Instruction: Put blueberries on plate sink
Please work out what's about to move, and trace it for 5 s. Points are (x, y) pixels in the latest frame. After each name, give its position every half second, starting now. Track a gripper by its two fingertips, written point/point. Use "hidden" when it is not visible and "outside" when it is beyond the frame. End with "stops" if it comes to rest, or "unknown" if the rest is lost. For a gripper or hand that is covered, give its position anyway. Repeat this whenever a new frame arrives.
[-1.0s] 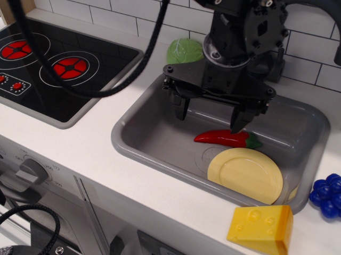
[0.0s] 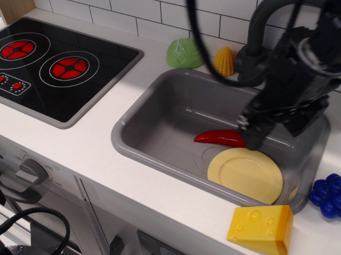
blue toy blueberry cluster: (330, 196) (330, 196) (330, 196) (330, 196) (330, 197) (306, 178) (282, 158) (257, 138) (242, 152) (242, 168) (251, 180)
black robot gripper: (254, 149)/(296, 135) (292, 170)/(317, 141) (321, 202)/(339, 166) (321, 216)/(339, 177) (321, 222)/(336, 189) (296, 200)/(311, 170) (270, 179)/(286, 152) (245, 157)/(261, 133) (233, 171)/(249, 147) (233, 182)/(250, 157) (240, 178)/(259, 150)

